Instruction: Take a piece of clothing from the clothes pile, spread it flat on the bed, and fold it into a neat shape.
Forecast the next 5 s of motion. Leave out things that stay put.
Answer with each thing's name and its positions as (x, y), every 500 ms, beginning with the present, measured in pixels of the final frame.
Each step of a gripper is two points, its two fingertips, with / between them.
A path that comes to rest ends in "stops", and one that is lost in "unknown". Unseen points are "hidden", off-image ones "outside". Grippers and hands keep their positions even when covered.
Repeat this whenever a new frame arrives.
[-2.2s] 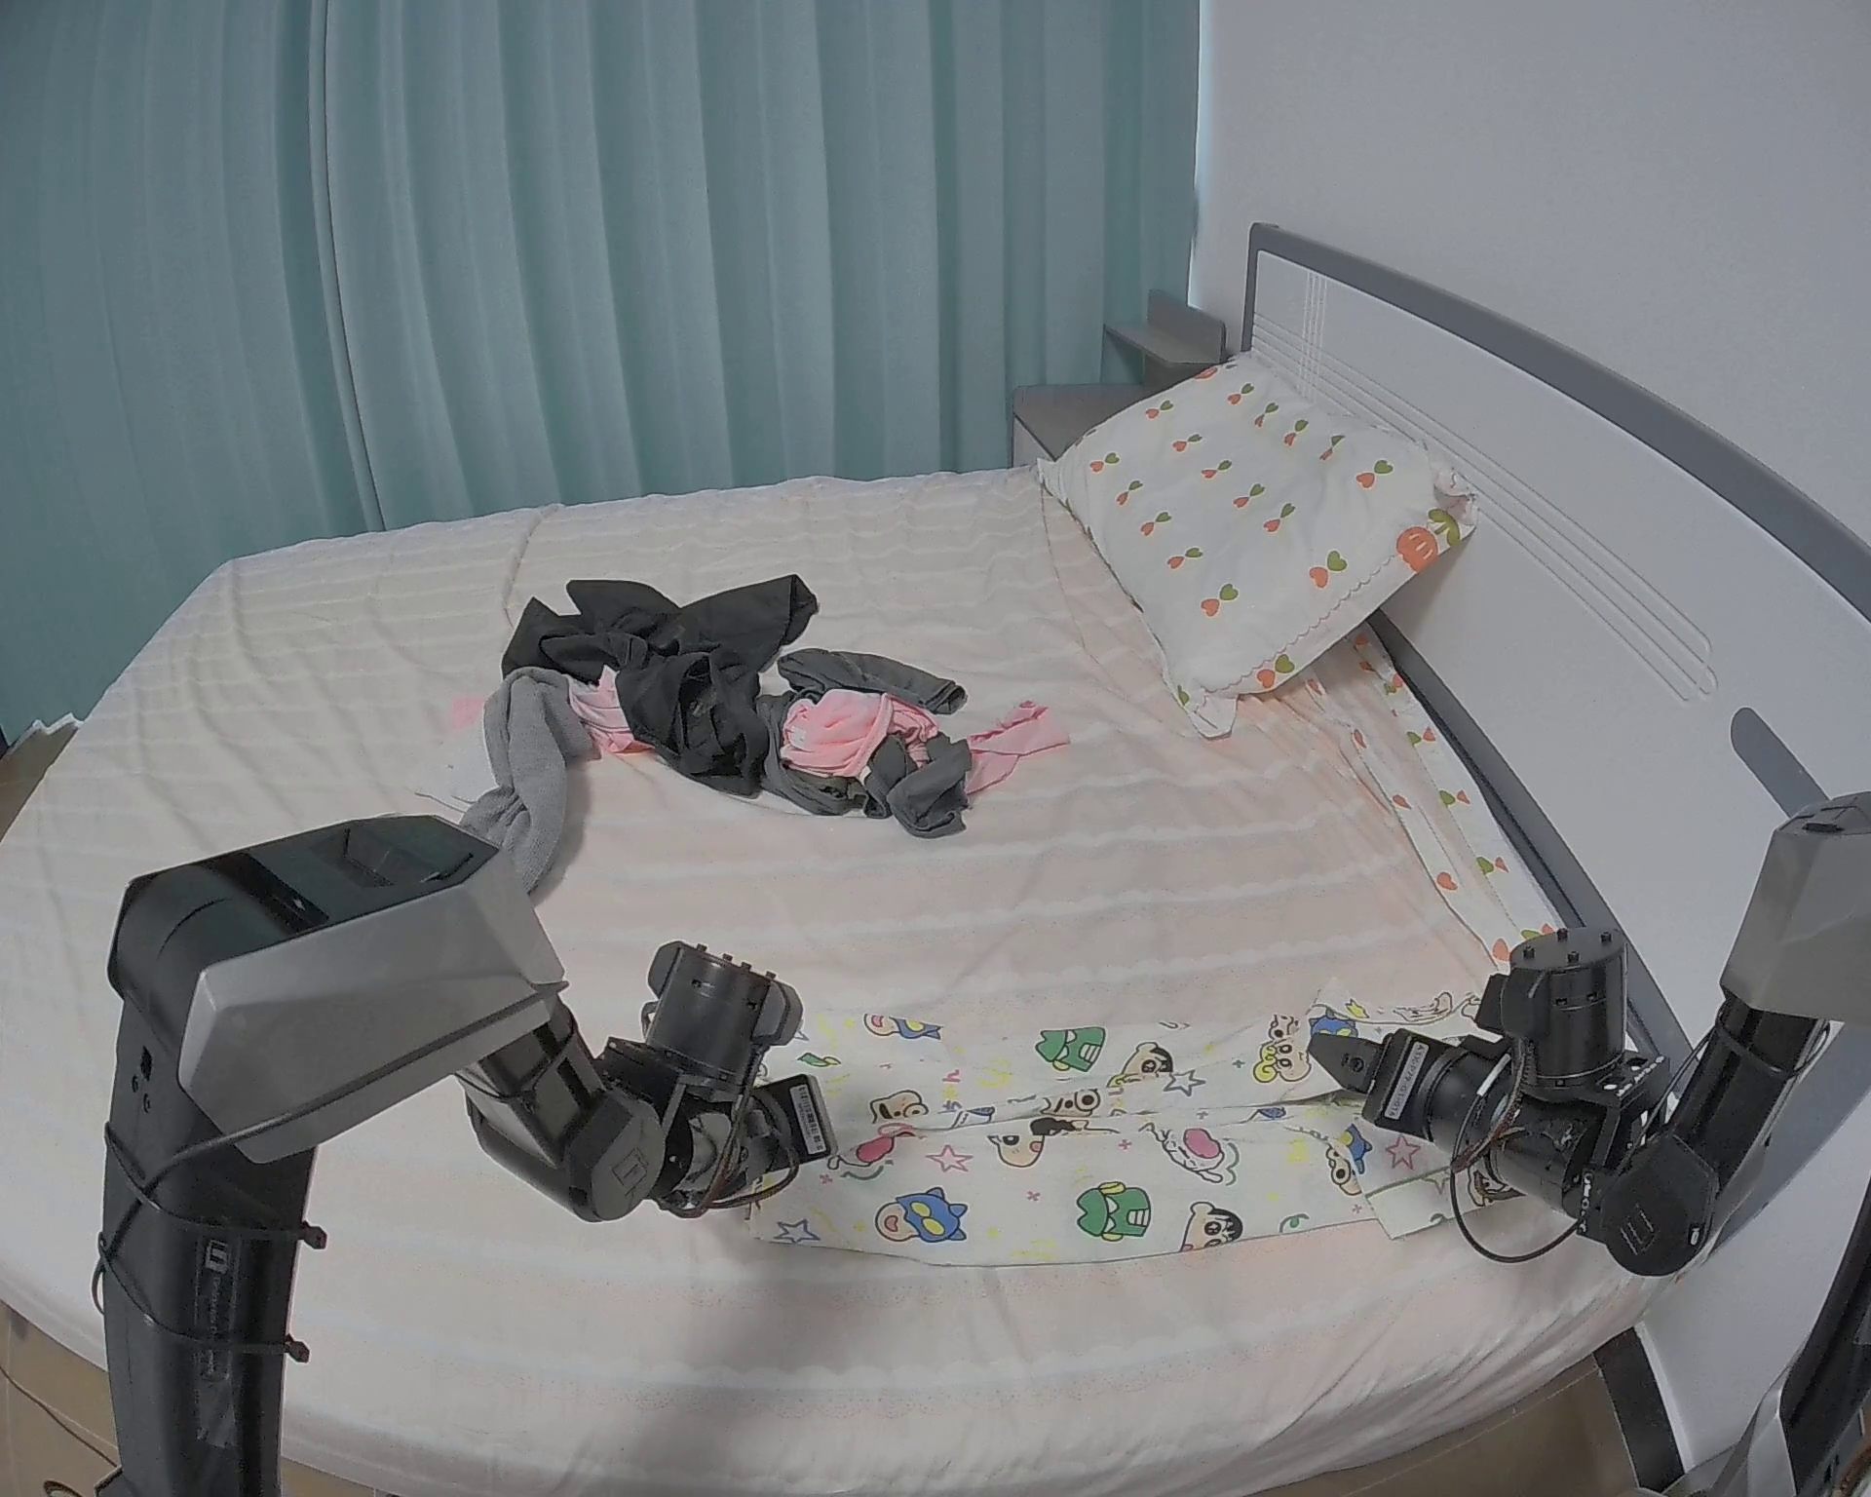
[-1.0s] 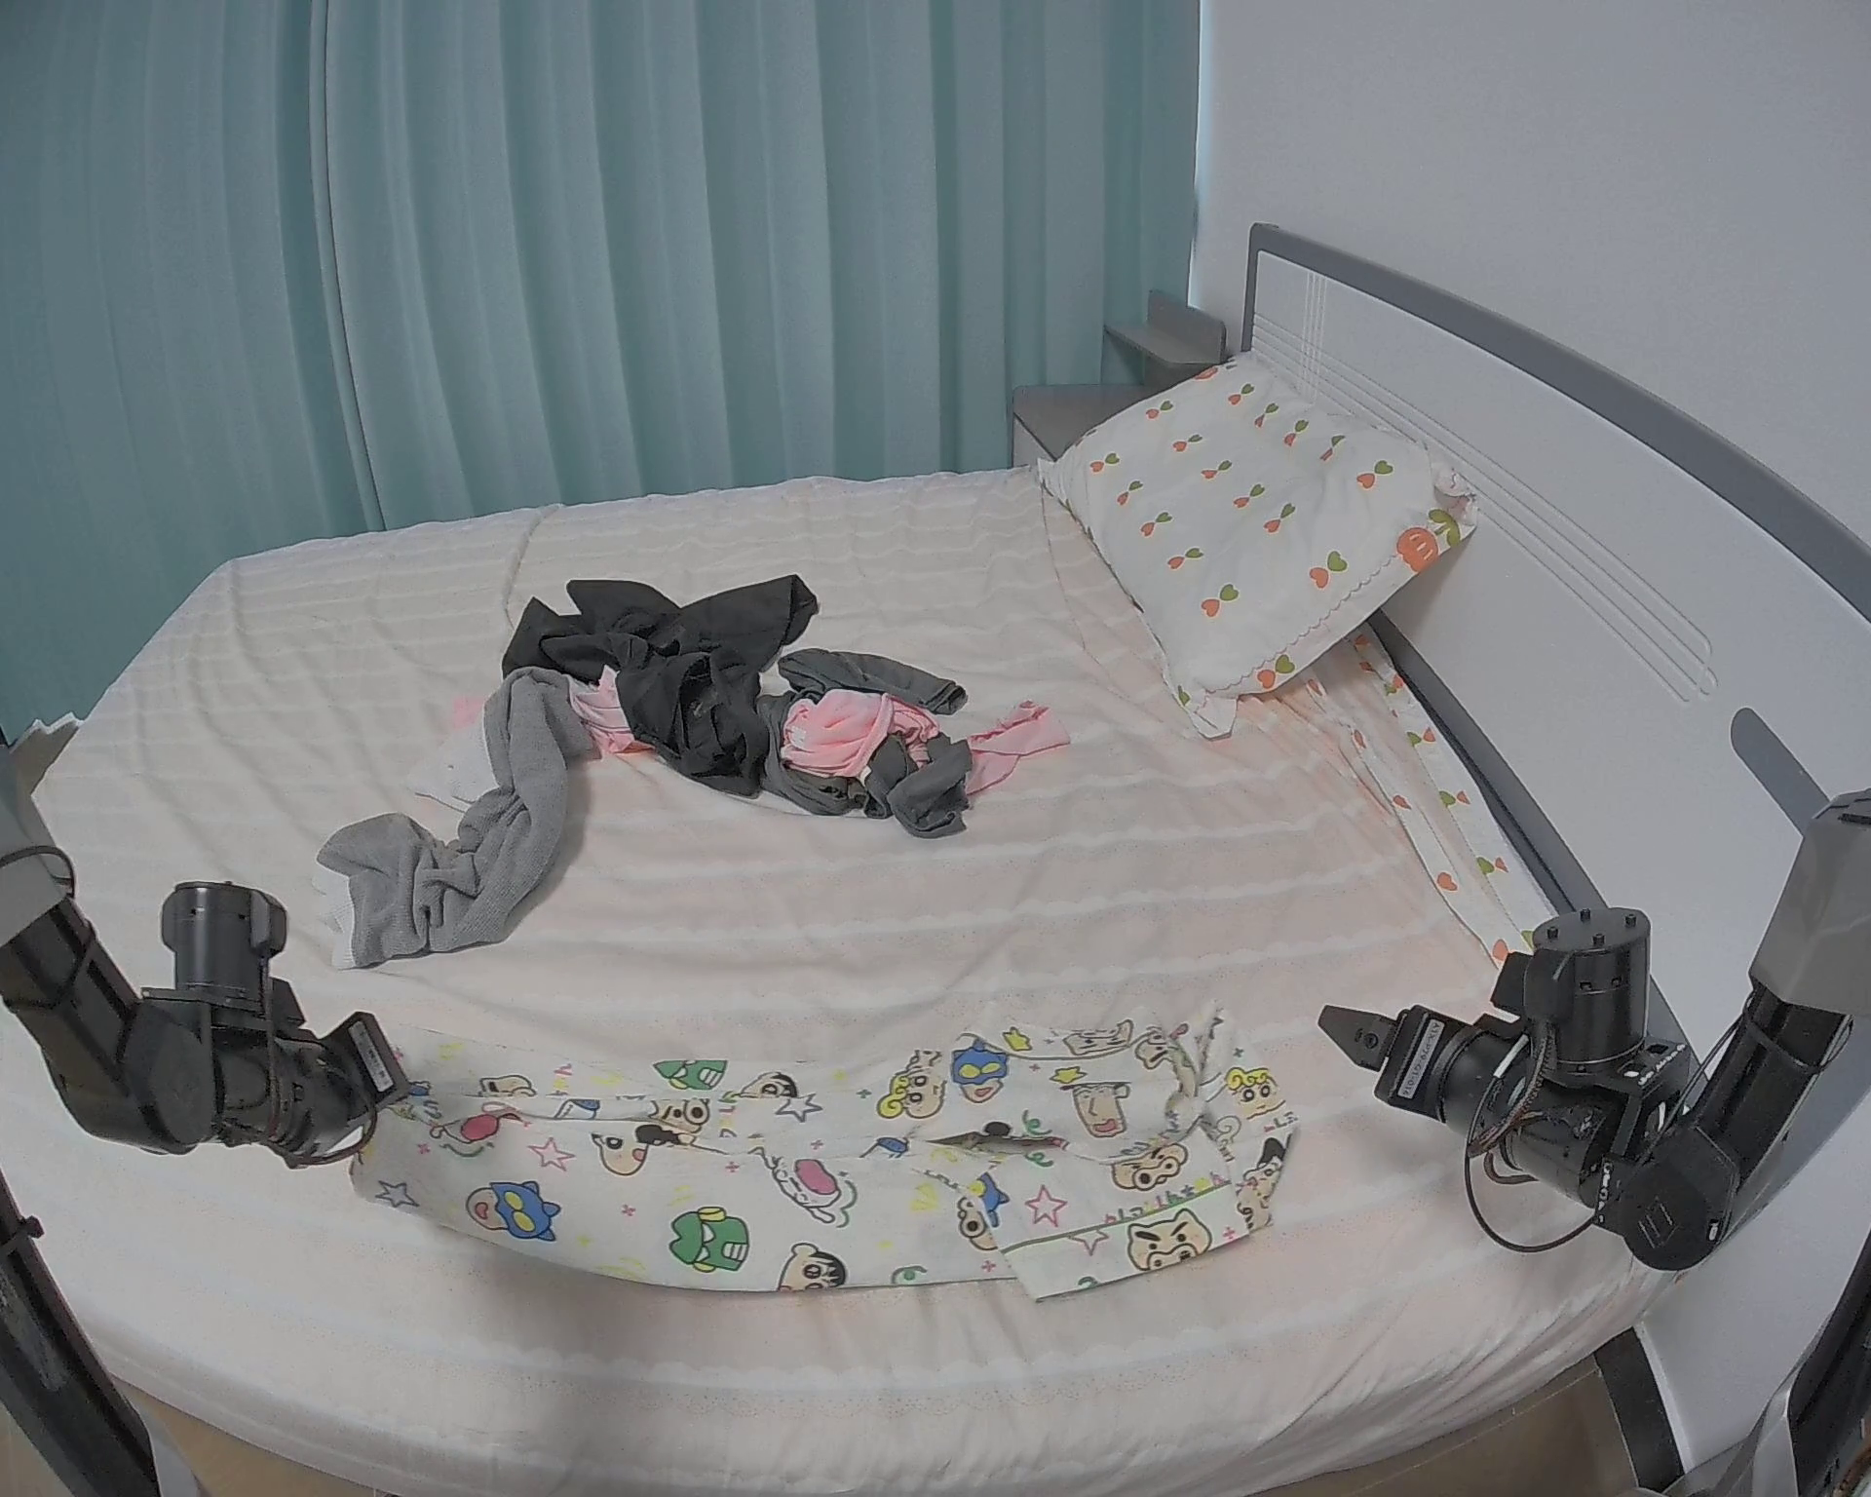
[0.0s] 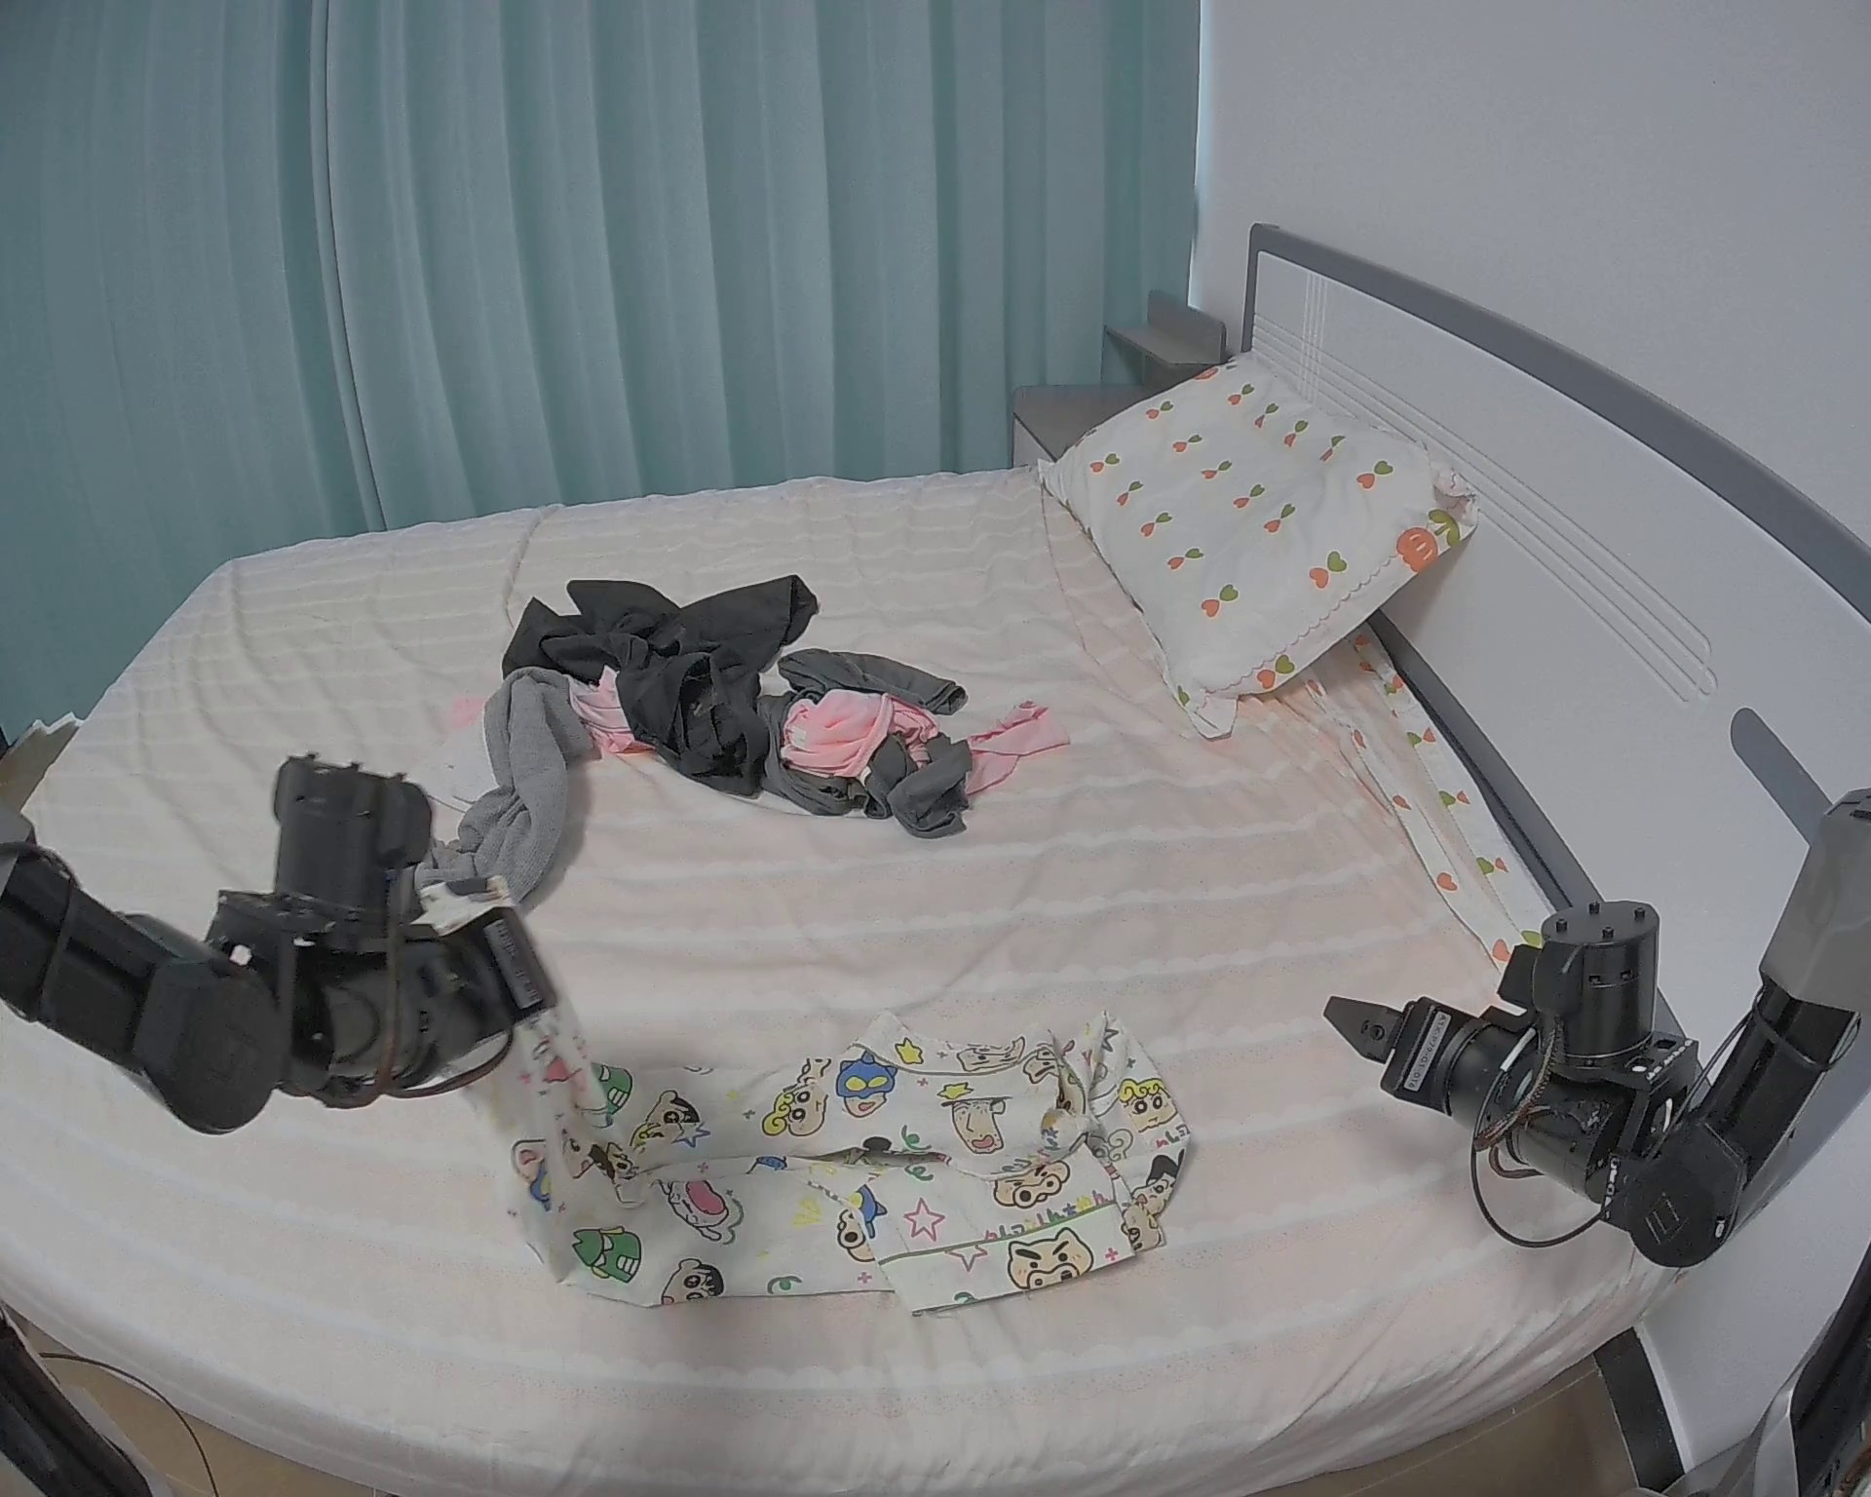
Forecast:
white cartoon-print garment: (807, 1152) (903, 1149) (944, 1140) (968, 1120) (973, 1158) (973, 1158) (973, 1158) (973, 1158) (973, 1158) (983, 1159) (1007, 1160)
robot's left gripper: (567, 979)/(576, 975) (912, 995)/(921, 992) (990, 957)/(999, 953) (1043, 948)/(1054, 942) (961, 951)/(1088, 882) (739, 993)/(857, 917) (622, 1082)/(703, 971) (616, 1102)/(693, 993) stops
robot's right gripper: (1335, 1005)/(1444, 1045) (1335, 1008)/(1443, 1047) (1334, 1010)/(1443, 1049) (1335, 1010)/(1443, 1049) (1337, 1010)/(1445, 1049) (1323, 1016)/(1435, 1048) (1229, 995)/(1350, 1015) (1165, 1070)/(1288, 1085) (991, 1073)/(1125, 1079) (932, 1094)/(1063, 1099) (909, 1096)/(1042, 1103)

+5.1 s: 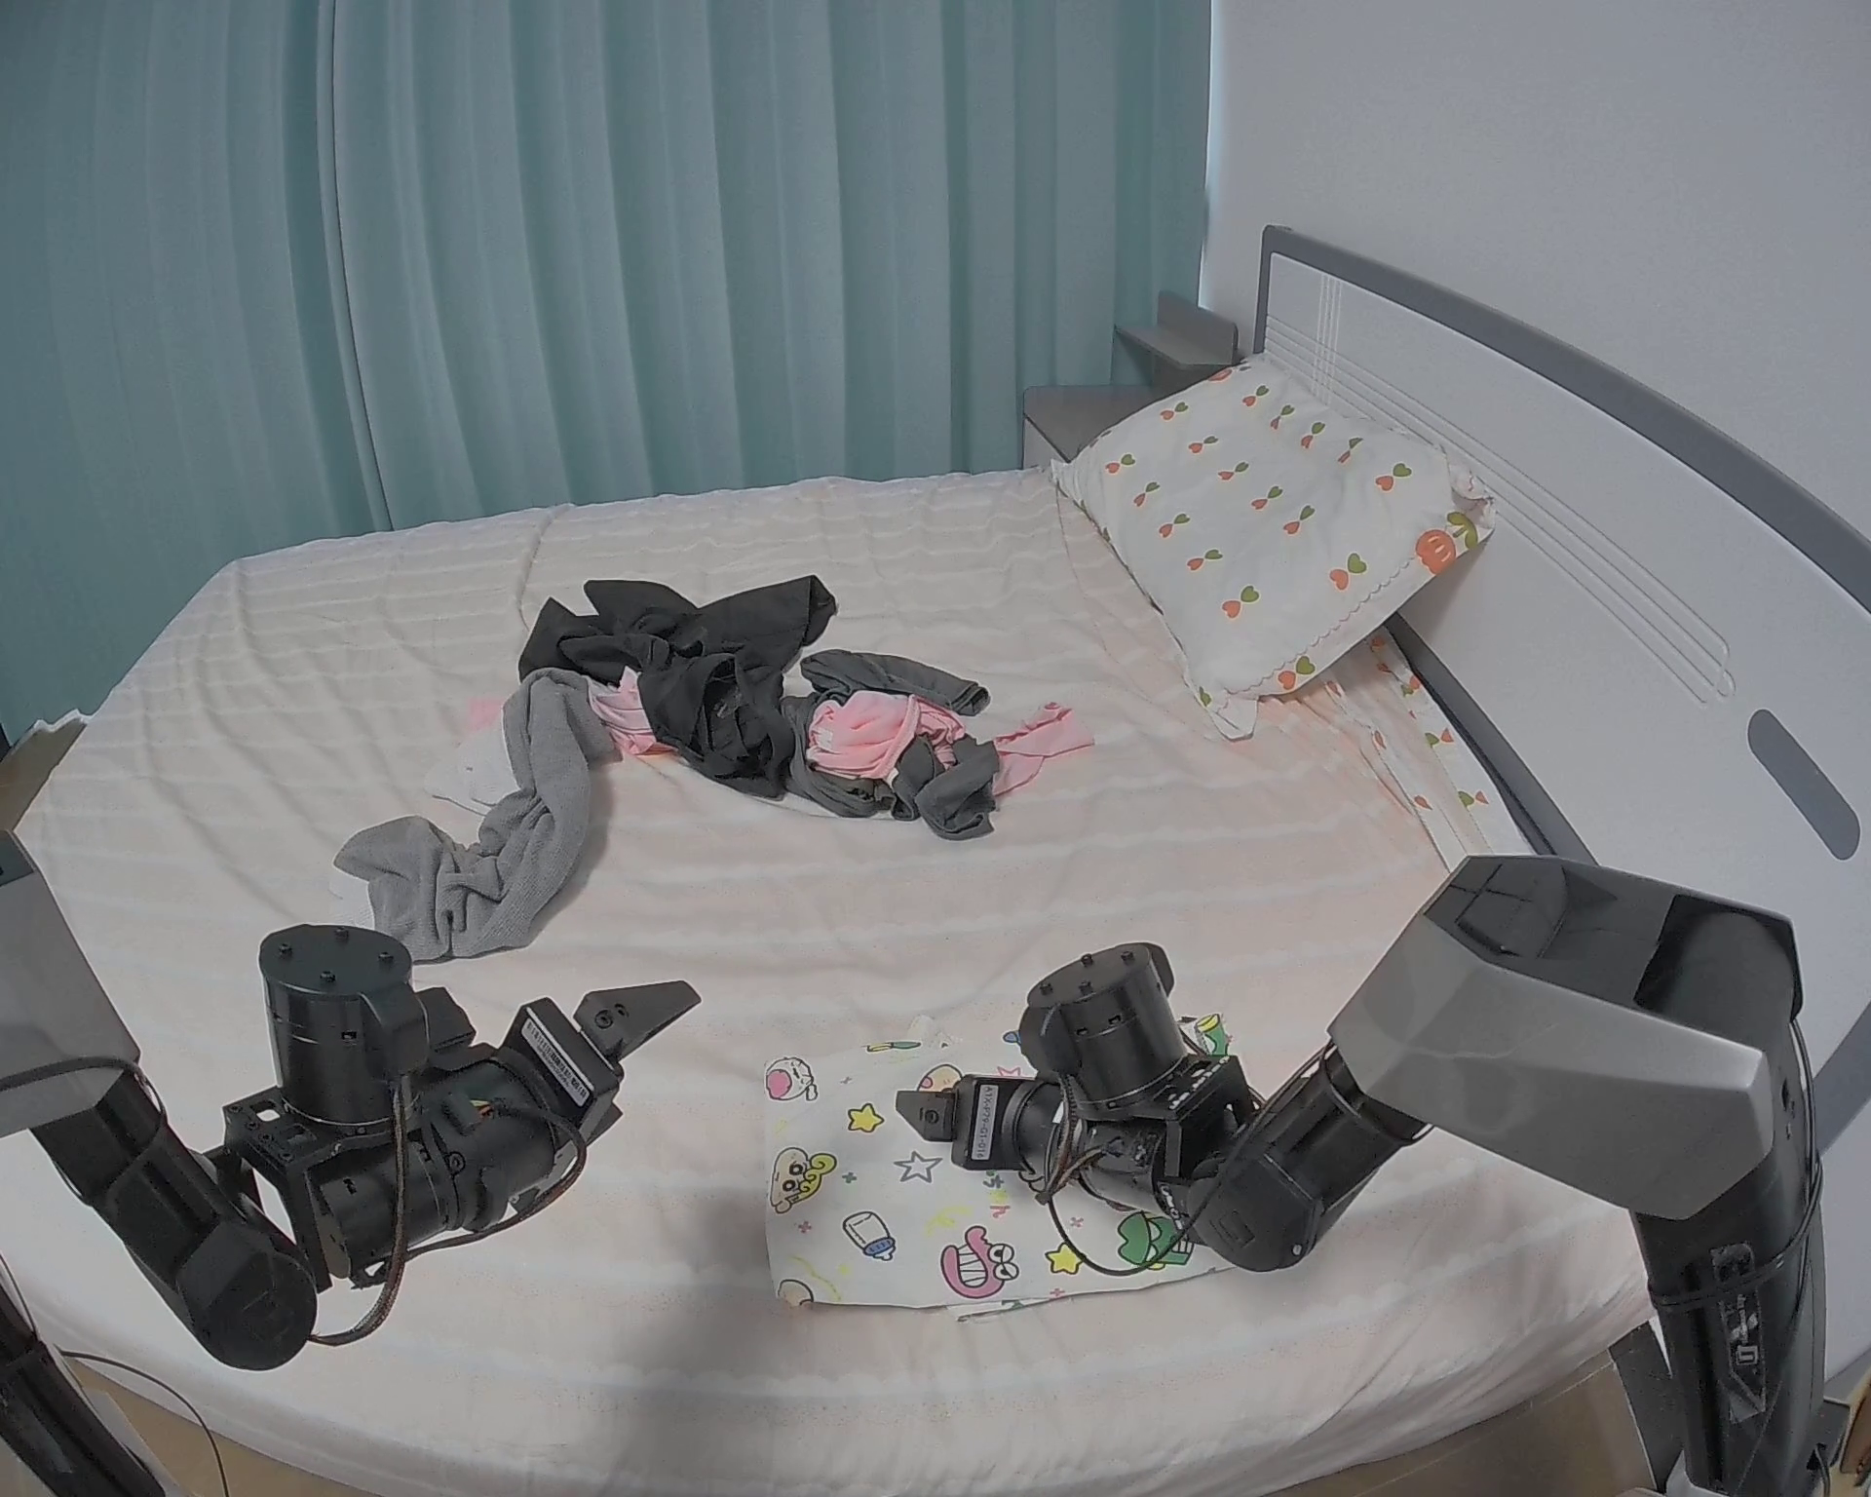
white cartoon-print garment: (1011, 1161) (1011, 1161) (1011, 1161) (1011, 1161) (1011, 1161) (1011, 1161) (1011, 1161) (1003, 1164) (991, 1155) (975, 1143) (960, 1130)
robot's left gripper: (612, 1109)/(687, 1001) (613, 1119)/(689, 1012) (614, 1126)/(691, 1020) (669, 1175)/(777, 1118) (744, 1179)/(866, 1148) (761, 1177)/(887, 1155) (828, 1174)/(893, 1164) (836, 1159)/(851, 1156) (822, 1141)/(837, 1137) (805, 1141)/(821, 1137) (786, 1100)/(801, 1095)
robot's right gripper: (924, 1092)/(1057, 1100) (1059, 1016)/(1184, 1031) (1171, 970)/(1285, 997) (1198, 1066)/(1300, 1081) (1169, 1092)/(1268, 1101) (1143, 1107)/(1240, 1113) (1136, 1122)/(1166, 1123) (1149, 1109)/(1156, 1110) (1141, 1106)/(1148, 1107) (1133, 1105)/(1141, 1105) (1102, 1072)/(1110, 1073)

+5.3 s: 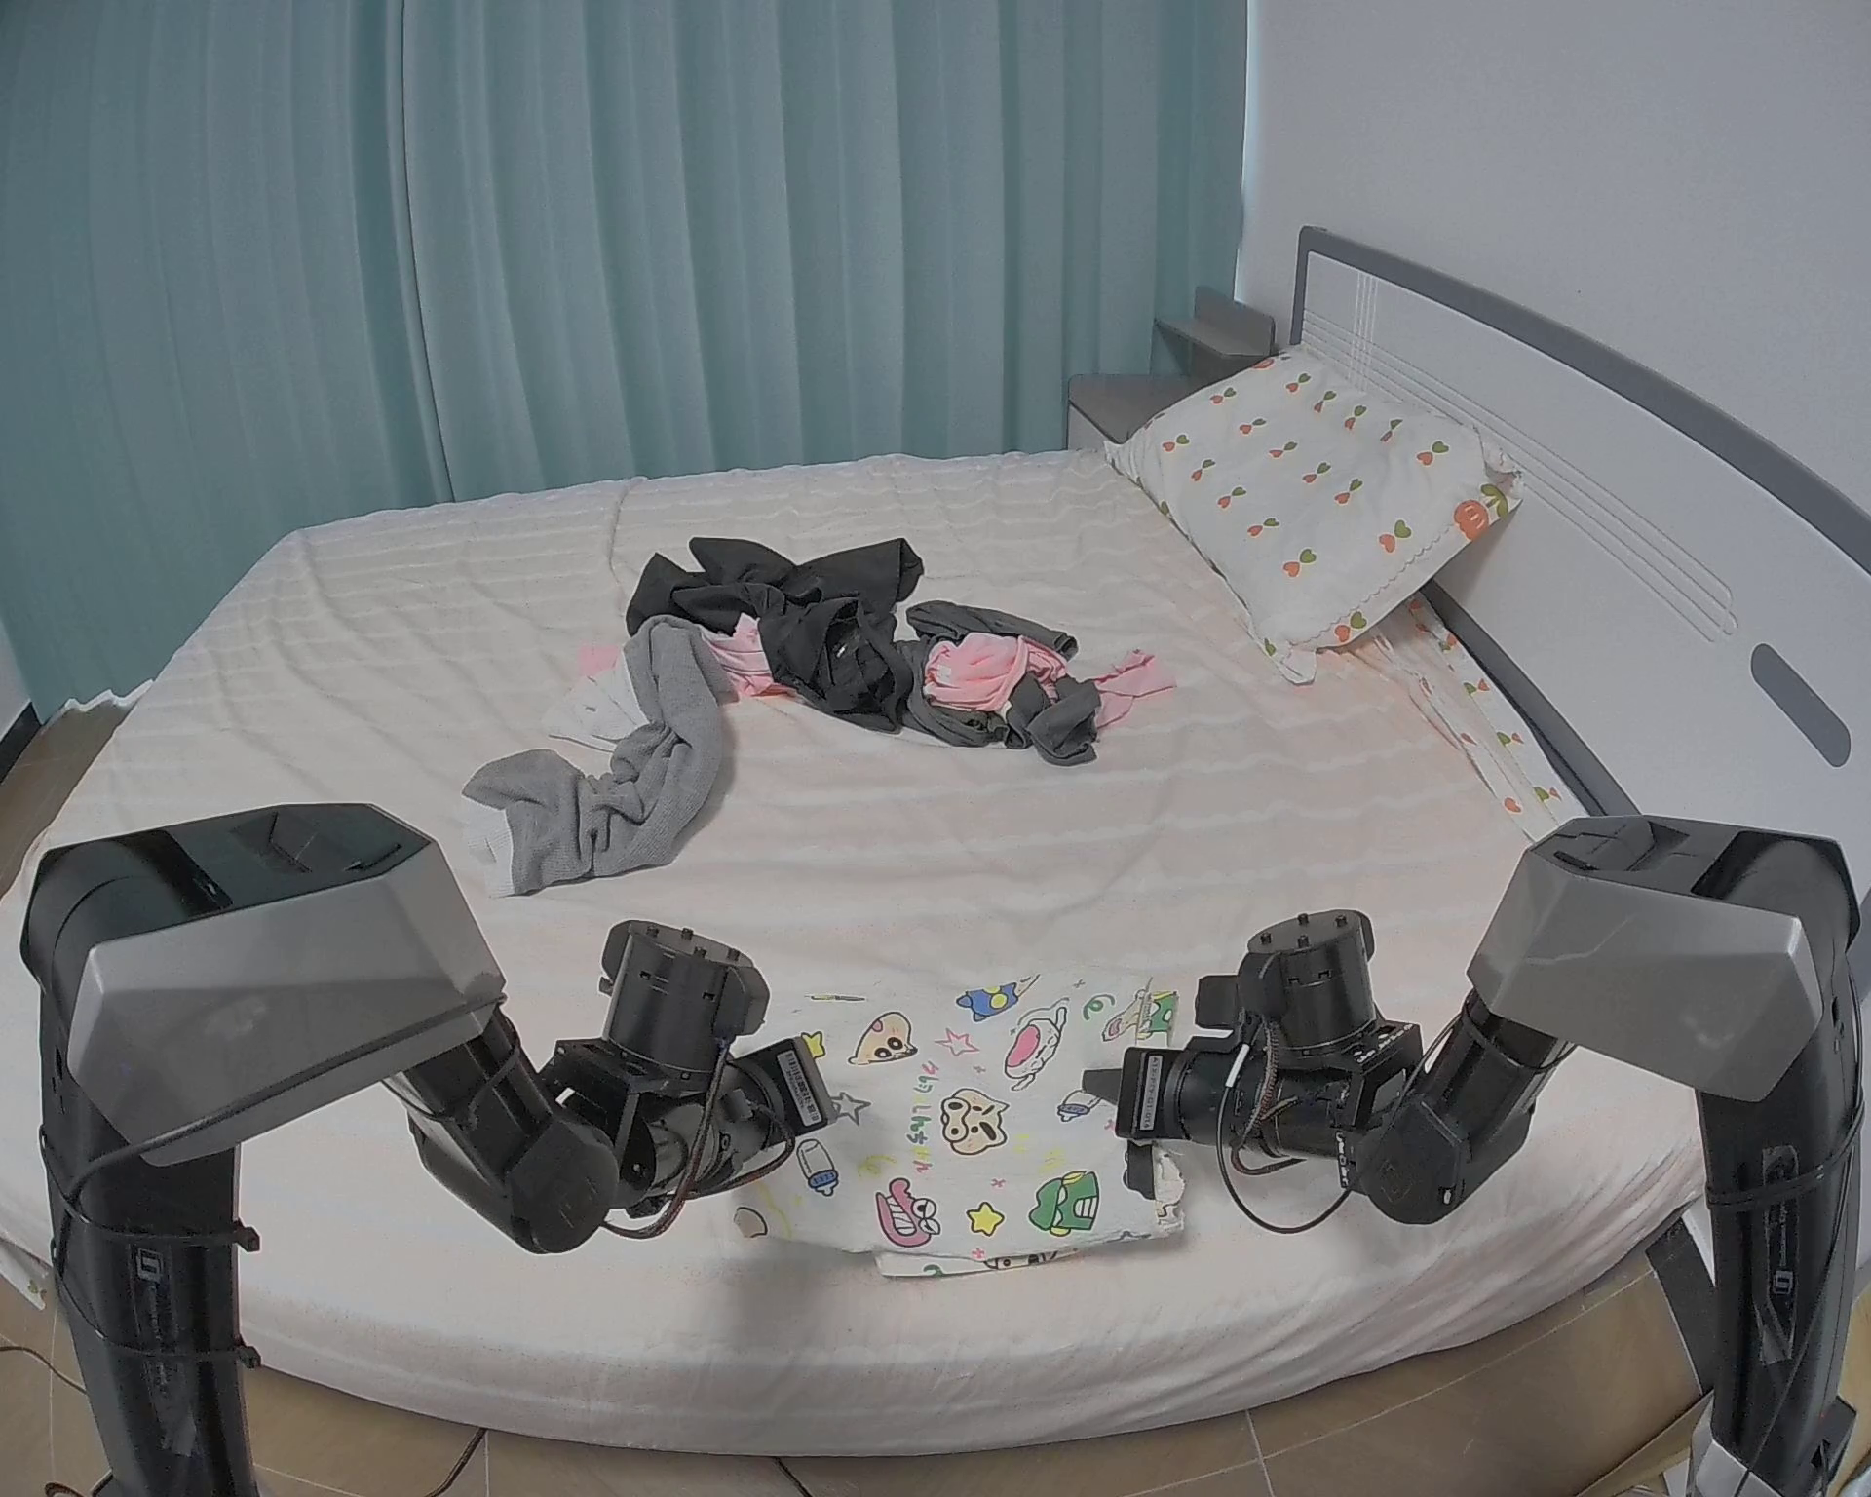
white cartoon-print garment: (950, 1123) (941, 1102) (938, 1099) (934, 1099) (927, 1106) (914, 1115) (902, 1129) (905, 1156) stops
robot's left gripper: (786, 1092)/(801, 1086) (782, 1058)/(796, 1052) (779, 1051)/(793, 1045) (771, 1066)/(786, 1060) (755, 1067)/(769, 1061) (733, 1089)/(747, 1083) (716, 1106)/(730, 1101) (698, 1143)/(739, 1127) (631, 1213)/(759, 1185) (595, 1266)/(727, 1255) (538, 1169)/(673, 1134)
robot's right gripper: (1093, 1076)/(1101, 1077) (1083, 1059)/(1091, 1060) (1080, 1051)/(1088, 1052) (1081, 1056)/(1088, 1057) (1079, 1053)/(1087, 1054) (1053, 1060)/(1061, 1060) (1049, 1082)/(1057, 1083) (1052, 1104)/(1070, 1105) (1052, 1145)/(1165, 1147) (1079, 1174)/(1197, 1160) (1159, 1006)/(1284, 1002)

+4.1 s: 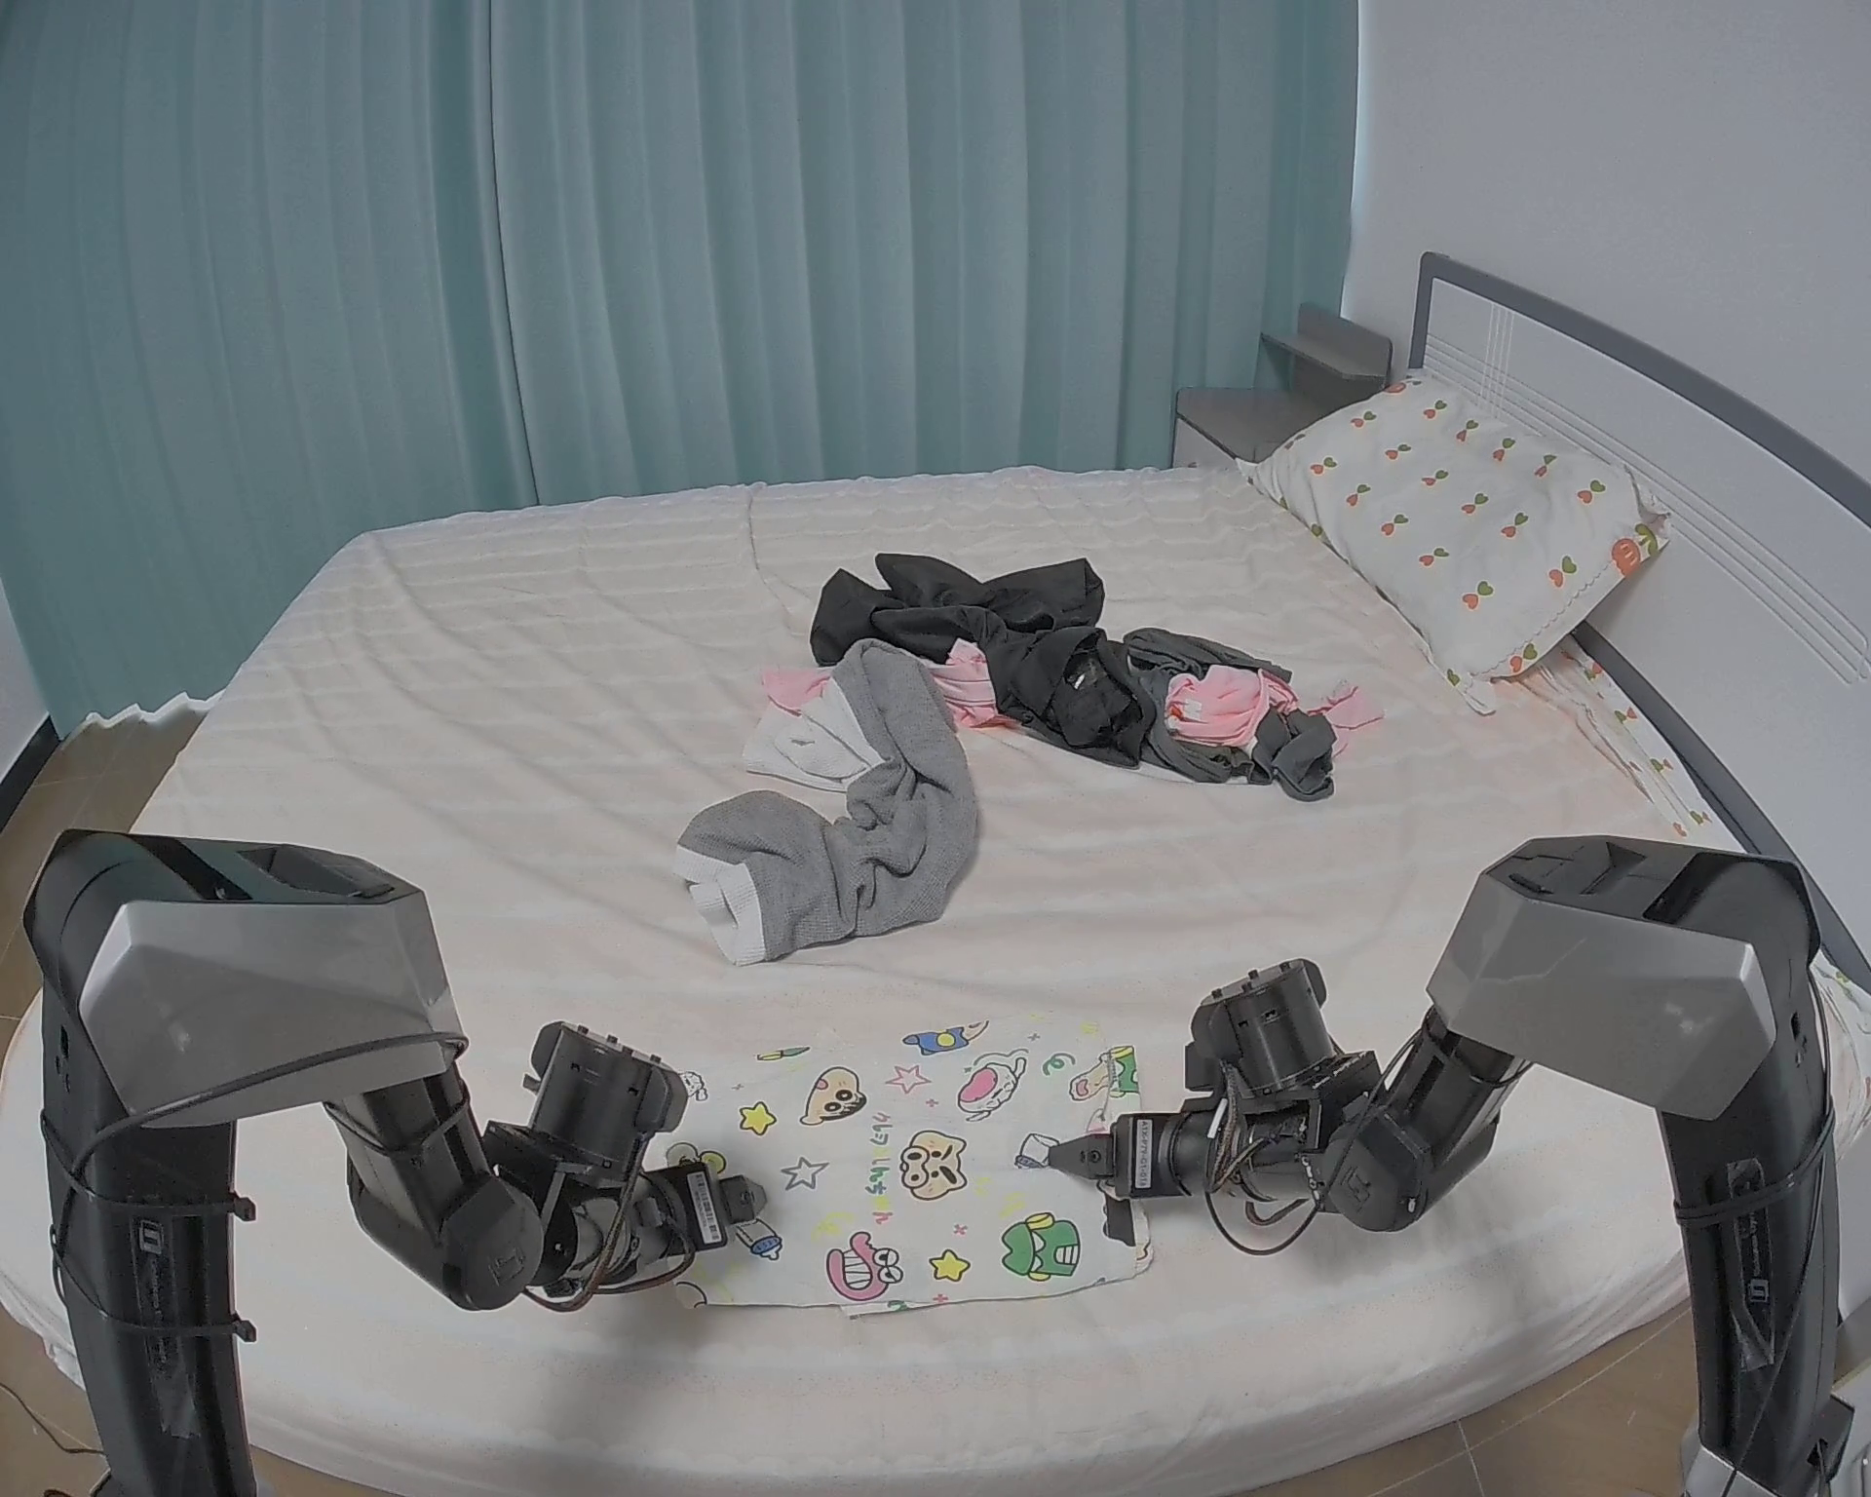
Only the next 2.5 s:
robot's left gripper: (621, 1230)/(751, 1208) (589, 1265)/(722, 1253) (501, 1133)/(639, 1093) (225, 1075)/(354, 1028) outside/(57, 1073) (45, 1225)/(149, 1237)
robot's right gripper: (1060, 1155)/(1175, 1150) (1083, 1152)/(1202, 1140) (1201, 979)/(1327, 972) (1466, 896)/(1589, 890) (1735, 985)/(1833, 971) (1746, 1243)/(1847, 1175)

